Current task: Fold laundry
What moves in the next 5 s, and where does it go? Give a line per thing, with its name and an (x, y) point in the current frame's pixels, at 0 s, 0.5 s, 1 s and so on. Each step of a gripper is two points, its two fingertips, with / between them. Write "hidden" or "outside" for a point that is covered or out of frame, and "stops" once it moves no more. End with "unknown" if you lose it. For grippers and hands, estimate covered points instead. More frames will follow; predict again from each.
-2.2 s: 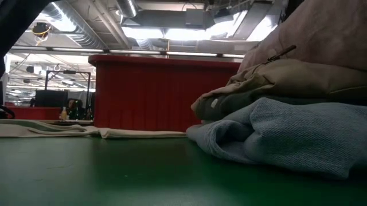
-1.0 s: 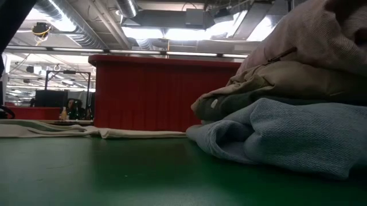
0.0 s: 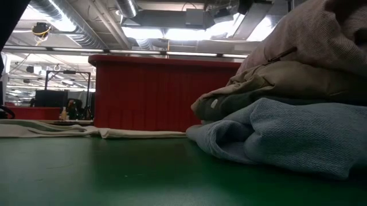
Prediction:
pink corduroy garment: (319, 41) (319, 41) (319, 41) (319, 41) (319, 41) (320, 40) (319, 41) (318, 41) (325, 42) (326, 52) (326, 58)
robot's left gripper: outside outside outside outside outside outside outside outside outside outside (361, 43)/outside

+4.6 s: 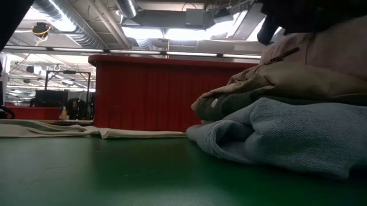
pink corduroy garment: (326, 54) (326, 59) (326, 54) (327, 54) (327, 62) (328, 52) (329, 50) (337, 45) (336, 45) (334, 55) (332, 69)
robot's left gripper: outside (360, 44)/outside (365, 26)/outside outside (349, 56)/(366, 49) (348, 3)/outside (310, 23)/(319, 16) (283, 81)/(291, 79) (282, 67)/(289, 64) outside outside
robot's right gripper: outside outside outside outside outside outside outside (366, 80)/(363, 82) outside outside outside

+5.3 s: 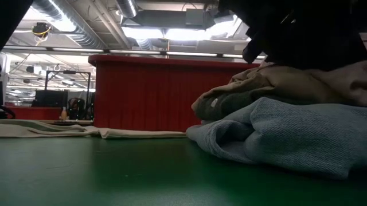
pink corduroy garment: (331, 78) (330, 71) (329, 54) (329, 53) (329, 53) (329, 53) (329, 53) (330, 53) (330, 53) stops
robot's left gripper: (351, 76)/outside (351, 59)/outside (343, 18)/(359, 7) (315, 39)/(326, 30) (263, 18)/(270, 6) (239, 33)/(246, 22) (271, 30)/(280, 18) (268, 36)/(281, 18) (276, 70)/(299, 46) (293, 64)/(316, 36) (296, 56)/(316, 23)
robot's right gripper: outside outside outside outside/(362, 25) outside outside outside outside outside outside outside

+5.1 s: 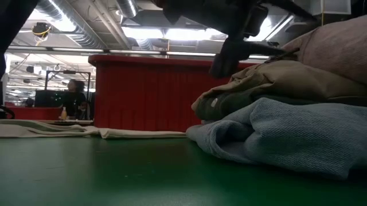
pink corduroy garment: (331, 50) (331, 50) (335, 47) (343, 50) (337, 50) (336, 50) (338, 67) (335, 63) (333, 57) stops
robot's left gripper: (297, 52)/(317, 17) outside (282, 75)/(300, 56) (284, 104)/(304, 89) (291, 57)/(309, 35) (319, 21)/outside (345, 46)/outside (349, 50)/outside (295, 20)/outside (282, 47)/(304, 23) (264, 76)/(287, 54)

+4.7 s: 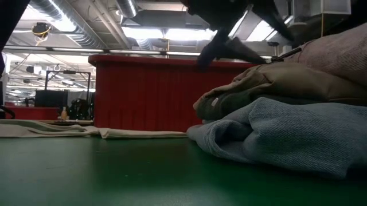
pink corduroy garment: (333, 57) (334, 57) (336, 54) (334, 50) (331, 50) (331, 48) (322, 46) (315, 45) stops
robot's left gripper: (270, 63)/(294, 38) (269, 90)/(294, 69) (296, 73)/(310, 57) (297, 59)/(298, 57) (291, 65)/(301, 53) (292, 62)/(297, 56) (268, 44)/(268, 43) (242, 73)/(245, 71) (236, 58)/(243, 51) (245, 47)/(251, 41) (246, 107)/(253, 105)
robot's right gripper: outside outside outside outside outside outside outside (349, 50)/(342, 52) (362, 53)/(354, 54) (335, 48)/(331, 46) (350, 105)/(347, 98)

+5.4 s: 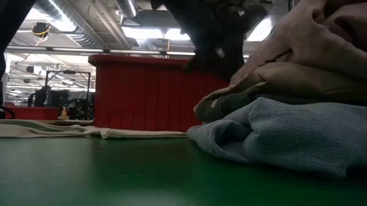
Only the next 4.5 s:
pink corduroy garment: (314, 43) (313, 47) (311, 50) (311, 49) stops
robot's left gripper: (242, 89)/(248, 86) (262, 12)/(270, 3) (321, 18)/(338, 3) (304, 71)/(319, 64) outside outside outside (194, 51)/(202, 46) (175, 96)/(182, 92) (179, 129)/(187, 125)
robot's right gripper: (362, 89)/(357, 83) outside outside outside outside outside (333, 18)/(318, 19) (275, 59)/(270, 57) (263, 62)/(258, 64) (262, 61)/(257, 63)

